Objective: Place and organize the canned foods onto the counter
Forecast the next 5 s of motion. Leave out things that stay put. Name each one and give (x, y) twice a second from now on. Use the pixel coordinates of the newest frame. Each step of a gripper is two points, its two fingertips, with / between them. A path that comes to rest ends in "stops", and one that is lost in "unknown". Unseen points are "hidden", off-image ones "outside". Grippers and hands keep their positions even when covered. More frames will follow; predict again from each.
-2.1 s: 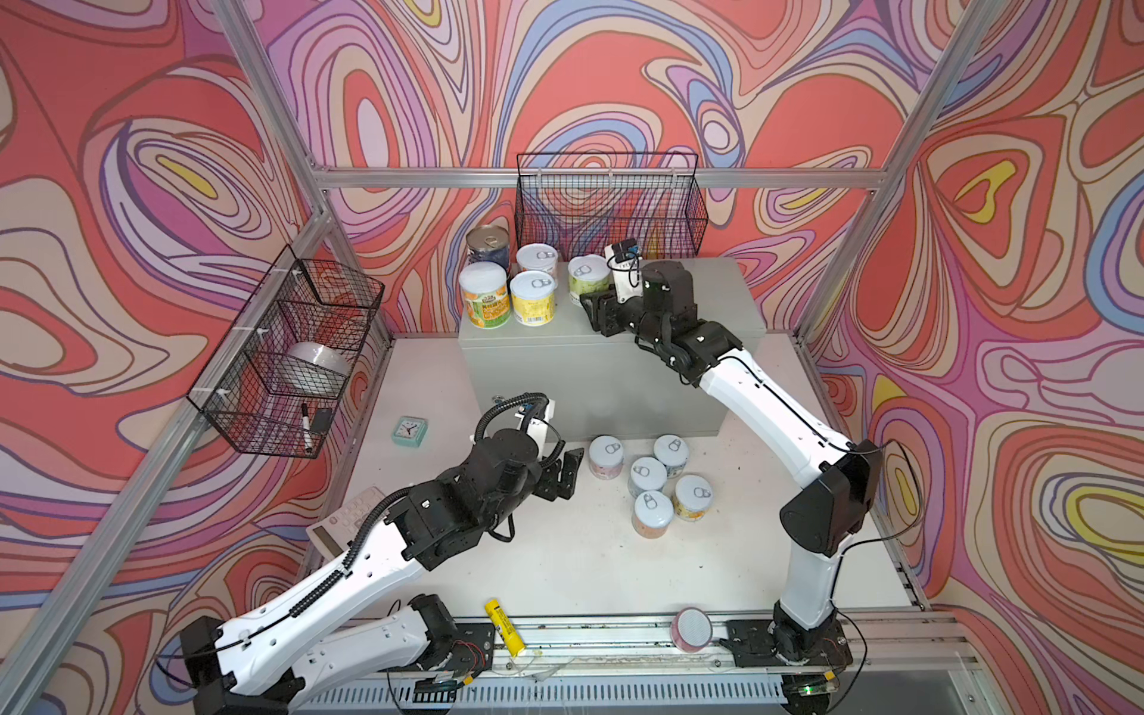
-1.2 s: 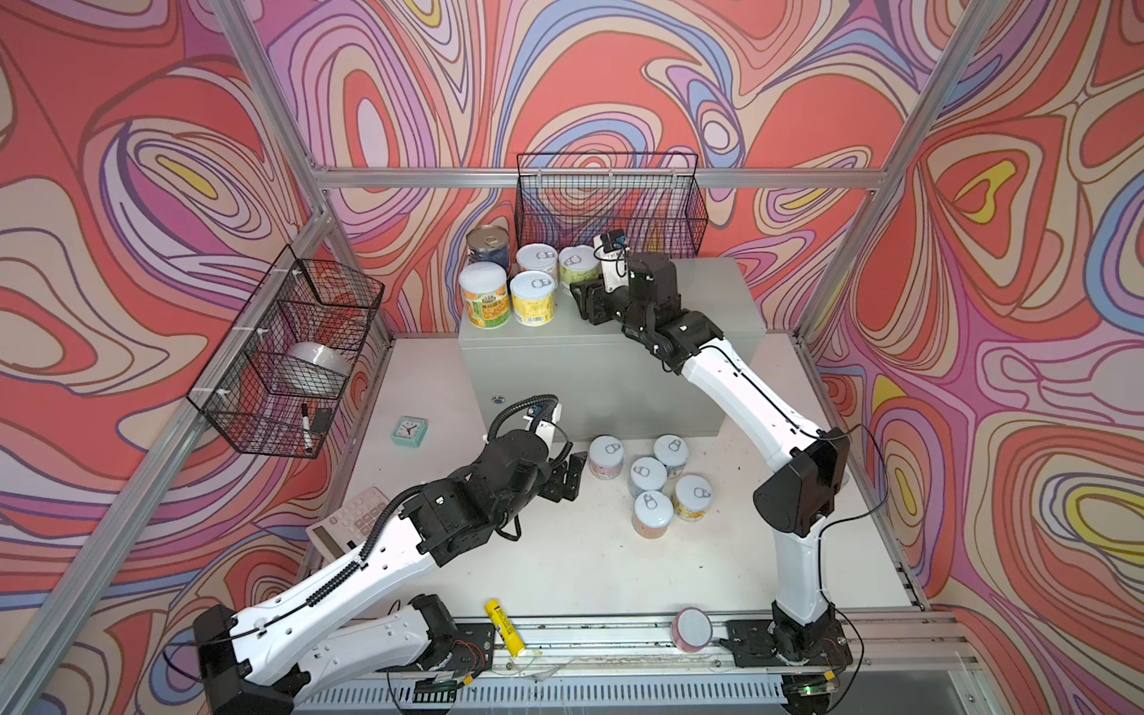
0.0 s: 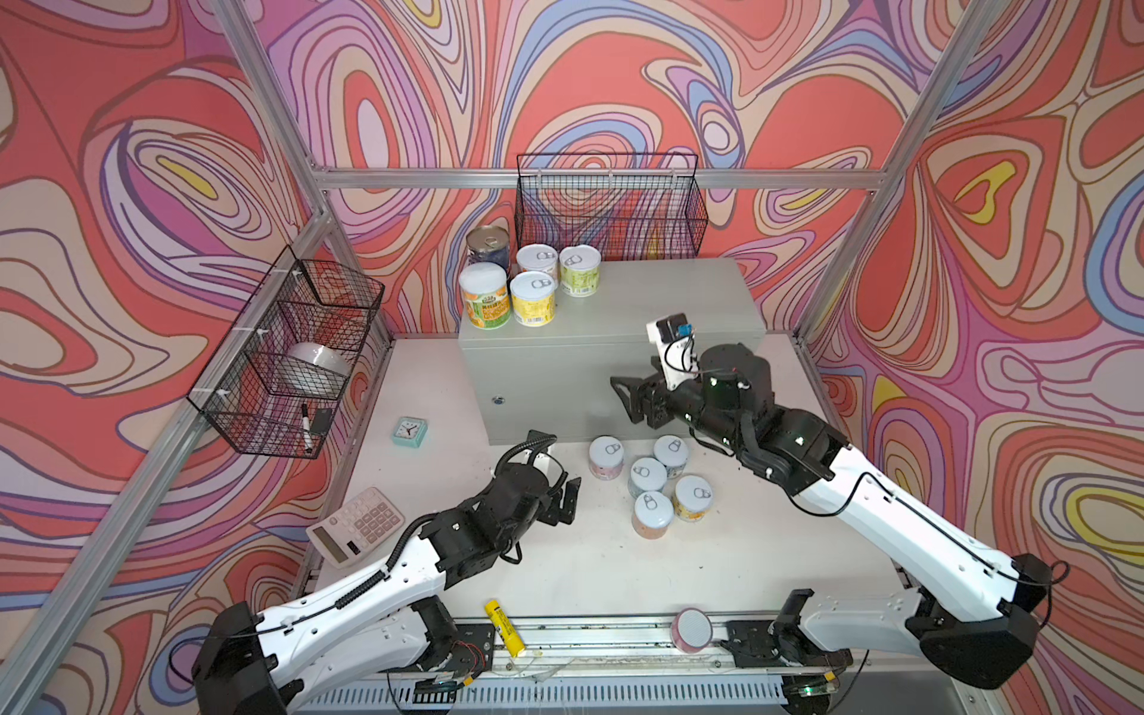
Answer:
robot's left gripper: (534, 465)/(579, 480) (547, 465)/(590, 480) (553, 465)/(595, 479) stops
robot's right gripper: (612, 379)/(650, 361) (657, 484)/(695, 472) (678, 515)/(718, 515) (676, 516)/(716, 521) (683, 498)/(720, 508) (674, 499)/(711, 507) (680, 497)/(716, 507) (679, 491)/(717, 502) (680, 485)/(717, 496) (683, 485)/(717, 495) (692, 486)/(727, 497)

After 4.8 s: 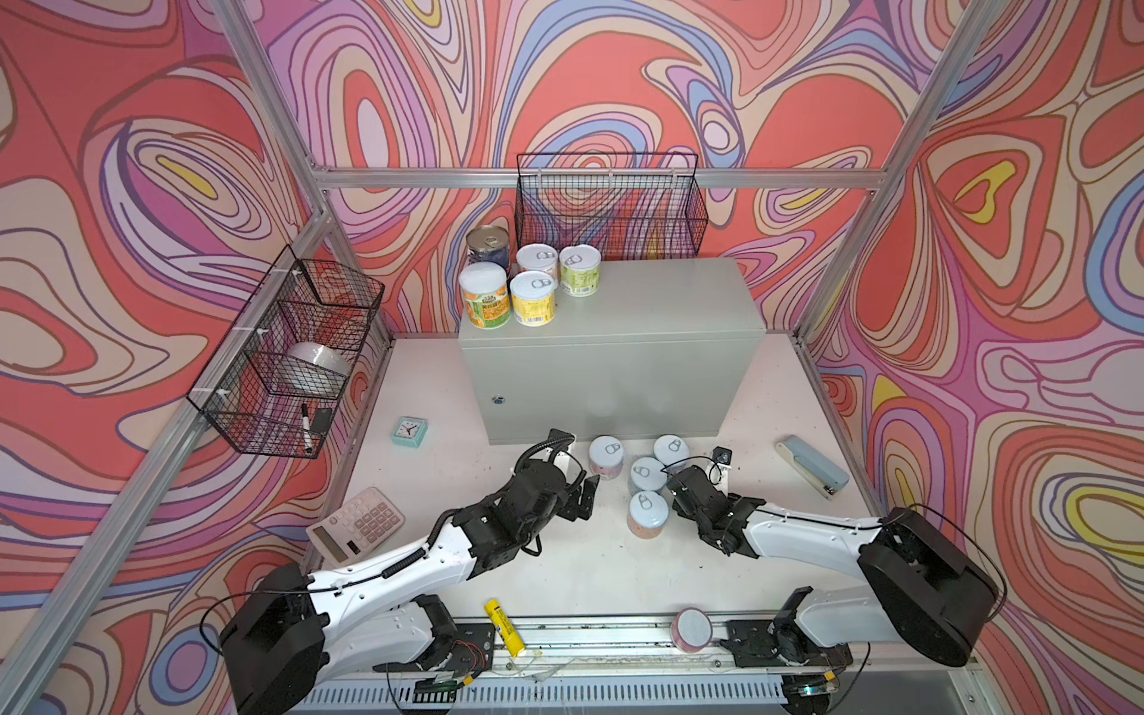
yellow-label can: hidden hidden hidden (717, 345) (660, 299) (635, 302) (631, 297) (626, 294) stops
robot's left gripper: (556, 462)/(598, 478) (558, 460)/(599, 476) (555, 457)/(597, 472) (555, 456)/(596, 473) (553, 456)/(594, 473) (548, 453)/(589, 469) (542, 451)/(584, 466) stops
robot's right gripper: (685, 487)/(719, 497) (703, 460)/(739, 472) (727, 403)/(771, 412) (680, 338)/(725, 332) (631, 300)/(671, 291) (611, 307)/(649, 297) (608, 299)/(644, 290) (604, 297)/(641, 288) (601, 293)/(637, 285) (595, 298)/(639, 287) (602, 271)/(648, 262)

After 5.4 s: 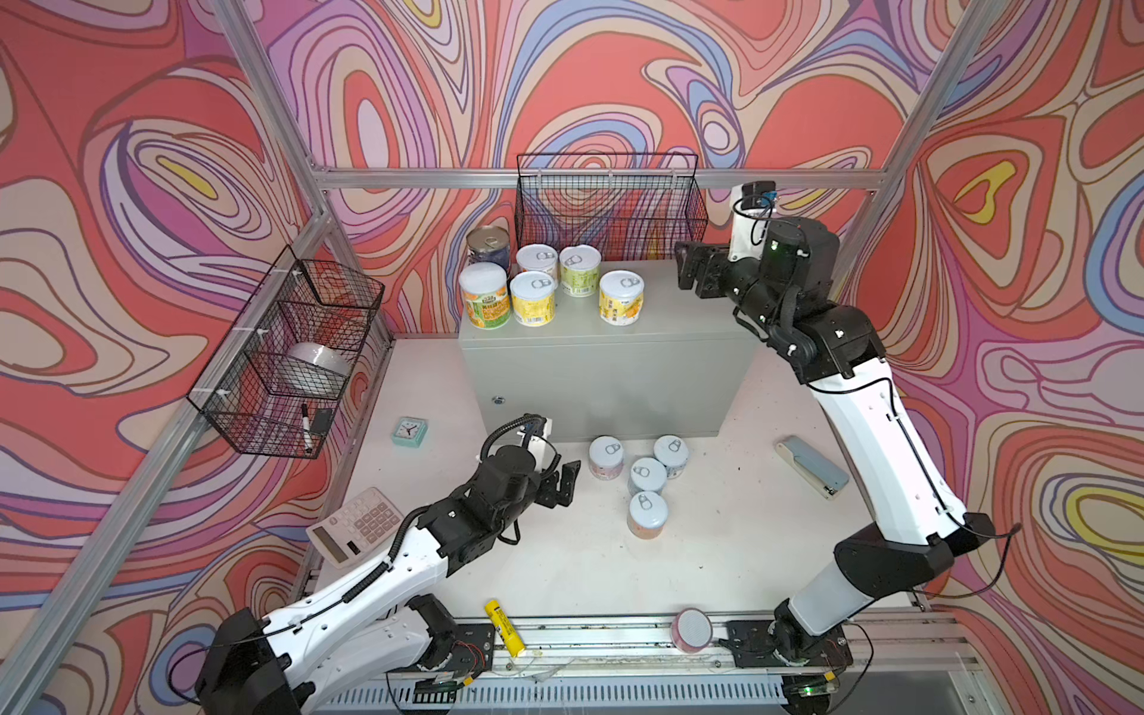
yellow-label can: (620, 297) (620, 297) (620, 297) (604, 297) (589, 297) (583, 297) stops
robot's left gripper: (536, 450)/(579, 463) (530, 443)/(573, 454) (500, 430)/(545, 434) (500, 433)/(545, 437) (499, 438)/(544, 442) (500, 441)/(545, 444) (501, 441)/(545, 444) (502, 440)/(546, 444) (503, 440)/(549, 444) (509, 451)/(554, 456) (523, 466)/(563, 474)
robot's right gripper: (675, 246)/(726, 244) (670, 294)/(715, 292) (659, 300)/(700, 298) (629, 302)/(667, 297) (610, 303)/(649, 296) (606, 298)/(645, 290) (605, 298)/(643, 289) (605, 301)/(643, 292) (603, 304)/(641, 294) (648, 346)/(690, 333) (646, 492)/(685, 474)

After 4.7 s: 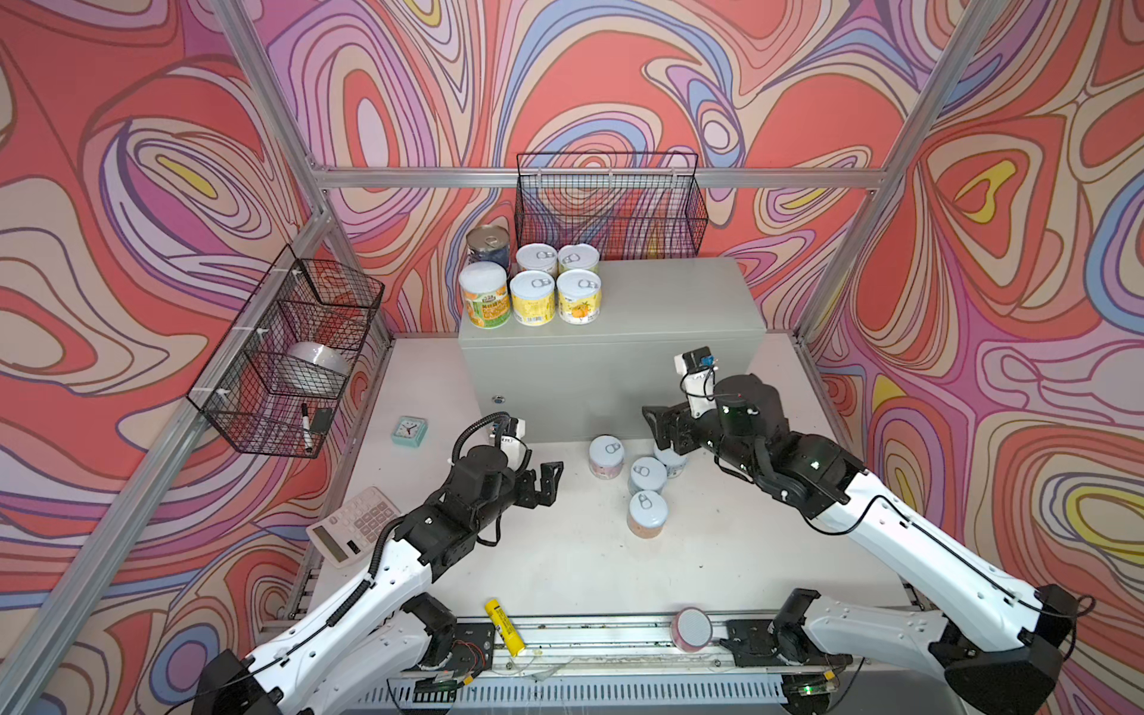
orange-label can: (647, 515) (647, 515) (647, 515) (647, 515) (647, 515) (647, 515) (648, 515) (651, 495) (649, 398) (660, 324) (655, 315)
robot's left gripper: (518, 458)/(561, 465) (525, 471)/(565, 479) (528, 469)/(567, 477) (528, 470)/(567, 477) (526, 471)/(565, 477) (526, 472)/(565, 477) (526, 472)/(565, 477) (527, 462)/(567, 468) (535, 446)/(575, 455) (535, 406)/(579, 414) (541, 405)/(585, 413)
robot's right gripper: (644, 410)/(684, 395) (646, 513)/(685, 496) (635, 530)/(674, 517) (628, 533)/(667, 520) (625, 525)/(662, 514) (624, 521)/(657, 512) (624, 520)/(654, 511) (629, 514)/(660, 502) (637, 404)/(675, 395) (641, 328)/(680, 319) (636, 313)/(672, 304)

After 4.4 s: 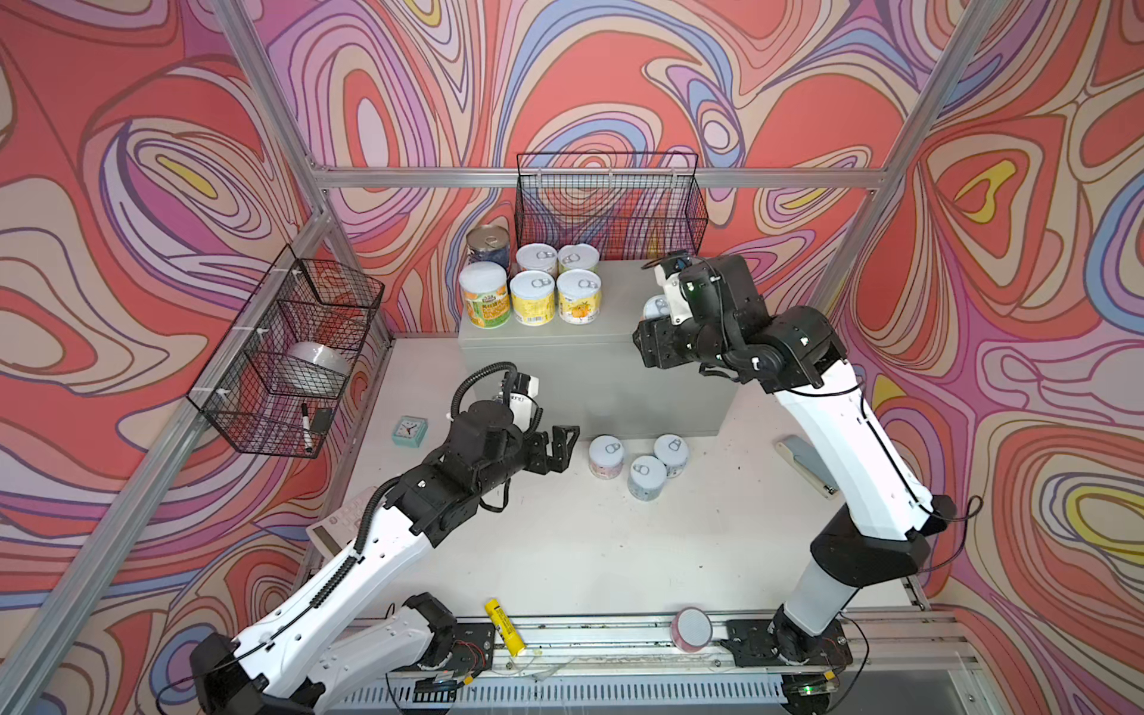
orange-label can: (661, 325) (656, 317) (651, 309) (647, 302) (647, 302) (647, 302) (649, 302) (649, 302) (649, 301) (649, 299) (635, 286)
robot's left gripper: (535, 423)/(578, 431) (541, 405)/(585, 413) (541, 405)/(585, 412) (543, 411)/(586, 419) (541, 416)/(584, 425) (540, 416)/(583, 426) (545, 388)/(588, 401) stops
robot's right gripper: (637, 338)/(676, 328) (641, 314)/(678, 305) (630, 310)/(666, 301) (623, 302)/(665, 293) (623, 285)/(668, 275) (661, 281)/(707, 270) (663, 326)/(701, 316) (662, 322)/(692, 312) (658, 316)/(686, 307) (646, 310)/(672, 301) (631, 299)/(654, 292)

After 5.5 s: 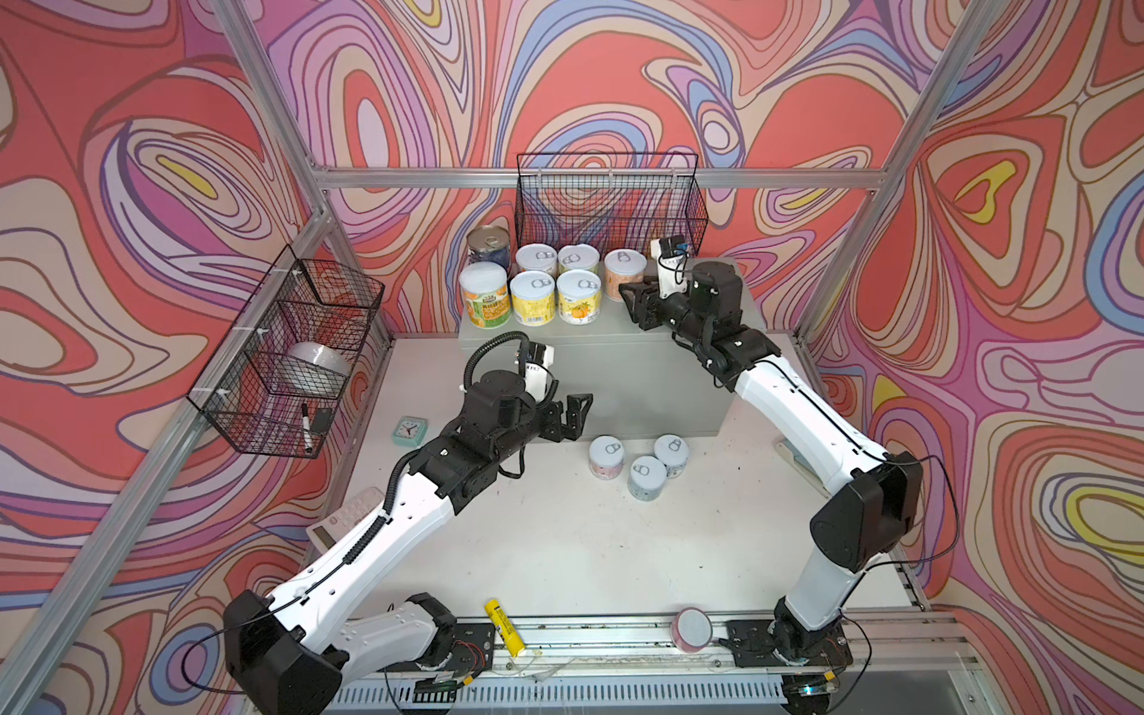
robot's left gripper: (548, 388)/(591, 398) (546, 387)/(589, 396) (549, 391)/(591, 402) (543, 432)/(584, 444) (556, 438)/(594, 452) (563, 458)/(604, 474) (574, 465)/(614, 479) (573, 457)/(613, 471) (565, 459)/(607, 473) stops
robot's right gripper: (621, 287)/(643, 280) (619, 282)/(641, 276) (623, 285)/(646, 279) (657, 339)/(688, 329) (648, 455)/(679, 441) (654, 481)/(688, 470) (654, 503)/(691, 492) (637, 503)/(674, 494) (624, 488)/(658, 481) (621, 483)/(655, 477) (616, 478)/(647, 472)

